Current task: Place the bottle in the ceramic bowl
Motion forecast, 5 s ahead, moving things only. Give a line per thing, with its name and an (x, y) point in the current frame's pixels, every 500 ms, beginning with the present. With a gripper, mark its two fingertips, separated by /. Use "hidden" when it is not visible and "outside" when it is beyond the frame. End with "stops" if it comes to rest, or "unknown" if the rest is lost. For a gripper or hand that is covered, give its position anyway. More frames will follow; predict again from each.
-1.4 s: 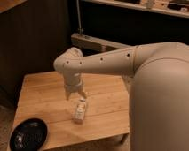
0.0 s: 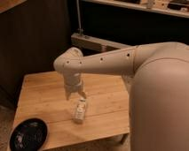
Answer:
plastic bottle with white cap: (81, 110) (81, 110) (81, 110) (81, 110) (81, 110) (81, 110) (81, 110) (81, 110) (79, 110) (76, 110) (65, 110)
robot's right gripper: (67, 98)/(85, 96) (67, 98)/(85, 96) (67, 98)/(85, 96) (66, 97)/(85, 95) (71, 88)/(88, 89) (74, 92)/(89, 95) (74, 96)/(89, 99) (74, 99)/(89, 102) (76, 100)/(83, 102) (76, 101)/(77, 101) (71, 99)/(72, 99)

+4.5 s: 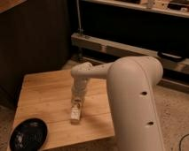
plastic bottle with white cap: (76, 110) (65, 110) (54, 110) (47, 111) (43, 113) (39, 114) (39, 114) (38, 115) (33, 121) (27, 131) (27, 134)
robot's right gripper: (76, 101)/(77, 101) (71, 99)/(72, 99) (57, 99)/(59, 100) (47, 102)/(49, 102) (42, 105)/(43, 105) (38, 105)/(40, 105) (38, 105)/(39, 105) (38, 106)/(39, 106) (31, 112)/(32, 112) (20, 123)/(29, 120) (14, 129)/(35, 122)

